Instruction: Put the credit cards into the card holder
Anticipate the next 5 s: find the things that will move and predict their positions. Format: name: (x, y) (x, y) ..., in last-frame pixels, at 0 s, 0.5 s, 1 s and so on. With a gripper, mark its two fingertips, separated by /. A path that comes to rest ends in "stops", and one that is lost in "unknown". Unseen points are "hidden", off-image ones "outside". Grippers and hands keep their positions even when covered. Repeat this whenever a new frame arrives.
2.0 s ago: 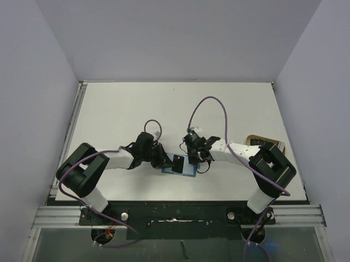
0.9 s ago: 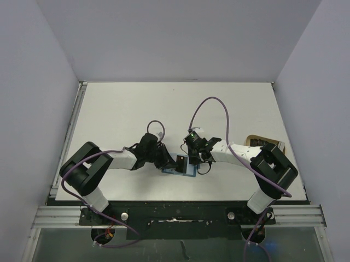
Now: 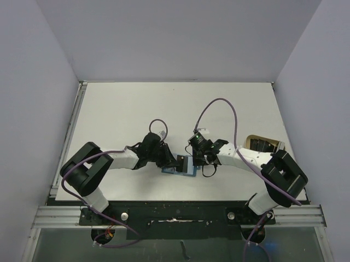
blue card holder: (179, 165) (180, 165) (178, 164) (177, 164) (176, 164) (174, 163) (172, 162) stops
black credit card: (182, 164) (187, 165) (186, 164) (185, 163) (184, 164) (181, 163) (180, 160) stops
left gripper: (178, 165)/(178, 163) (183, 165)/(183, 163) (182, 165)/(182, 162) (182, 164)/(183, 161) (179, 163)/(181, 160) (170, 160)/(173, 157) (161, 158)/(165, 156) stops
right gripper: (195, 166)/(198, 166) (196, 168)/(199, 168) (194, 166)/(197, 166) (194, 165)/(196, 165) (194, 165)/(196, 165) (192, 162)/(194, 162) (187, 158)/(190, 158) (184, 156)/(187, 157) (179, 154)/(182, 155) (176, 155)/(180, 155) (179, 160)/(182, 160)

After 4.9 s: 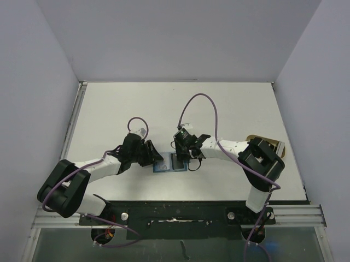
left gripper: (160, 161)/(164, 159) (161, 160)/(165, 158) (164, 160)/(168, 158) (167, 160)/(171, 157) (171, 160)/(174, 157) (173, 162)/(177, 160) (171, 162)/(174, 160) (169, 161)/(172, 159) (167, 160)/(171, 158) (163, 162)/(167, 160) (161, 163)/(164, 161)
right gripper: (179, 160)/(182, 160) (179, 160)/(182, 160) (179, 161)/(182, 161) (179, 161)/(182, 161) (179, 162)/(182, 162) (181, 162)/(184, 162) (190, 155)/(194, 155) (216, 141)/(220, 141) (246, 135)/(251, 136) (252, 142)/(257, 143) (250, 143)/(255, 144)

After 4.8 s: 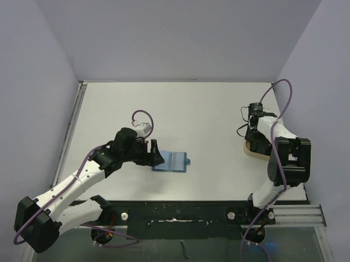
right gripper: (249, 143)/(254, 144) (250, 144)/(255, 145) (251, 145)/(256, 146) (253, 145)/(258, 146) (257, 145)/(262, 146) (258, 144)/(263, 145) (256, 143)/(261, 144) (256, 143)/(261, 144) (258, 143)/(263, 144) (260, 144)/(265, 145) (261, 144)/(266, 145)

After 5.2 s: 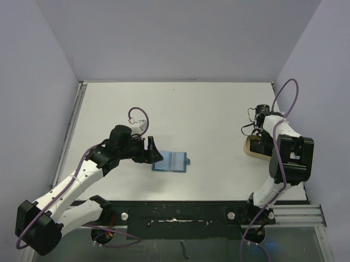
right gripper: (262, 144)/(267, 145) (264, 144)/(269, 145) (266, 144)/(271, 145) (269, 144)/(273, 145) (271, 144)/(276, 145) (272, 144)/(277, 145) (273, 143)/(277, 144) (273, 143)/(277, 144) (272, 144)/(276, 145) (272, 146)/(276, 147) (273, 146)/(275, 147)

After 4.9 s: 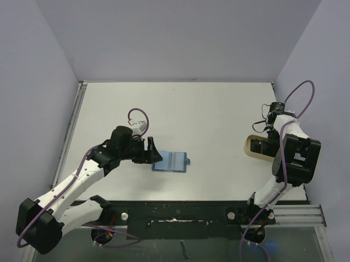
black credit card: hidden hidden (275, 148) (272, 146) (253, 137) (210, 130) (182, 137) (171, 143) (171, 146) (171, 148) (171, 149)
black credit card: hidden hidden (275, 148) (272, 146) (253, 137) (210, 130) (182, 137) (171, 143) (171, 145) (172, 148) (172, 149)
left gripper: (160, 162)/(163, 159) (160, 162)/(163, 159) (160, 162)/(163, 159) (160, 162)/(163, 159) (162, 160)/(165, 157) (165, 154)/(170, 151) (167, 148)/(172, 144) (167, 146)/(170, 143) (166, 147)/(170, 146) (167, 150)/(170, 148) (166, 151)/(169, 150)
right gripper: (273, 146)/(275, 147) (273, 145)/(275, 146) (275, 142)/(276, 143) (272, 140)/(274, 140) (253, 133)/(255, 134) (213, 126)/(214, 128) (187, 131)/(188, 133) (177, 137)/(177, 139) (175, 140)/(175, 142) (173, 143)/(174, 145) (172, 143)/(173, 145)

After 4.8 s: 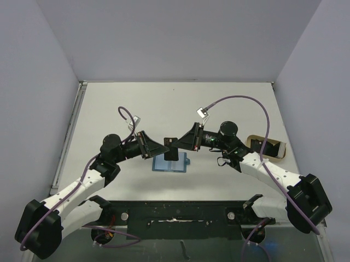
black credit card: (171, 149) (171, 150) (180, 144) (179, 148) (175, 149) (171, 152) (167, 158) (165, 163) (167, 161) stops
black credit card: (171, 149) (172, 149) (182, 143) (182, 146) (177, 148) (182, 148) (185, 153) (186, 159) stops
left gripper: (167, 151)/(170, 149) (166, 152)/(169, 151) (164, 155)/(166, 153) (166, 156)/(169, 153) (169, 156)/(171, 154) (166, 157)/(168, 155) (163, 162)/(165, 160) (161, 165)/(163, 164) (163, 163)/(164, 162) stops
right gripper: (172, 144)/(173, 145) (173, 143)/(174, 144) (184, 137)/(184, 140) (184, 140)/(184, 142) (179, 142)/(179, 144) (183, 142)/(184, 144) (186, 147)/(187, 149) (186, 153)/(187, 155) stops

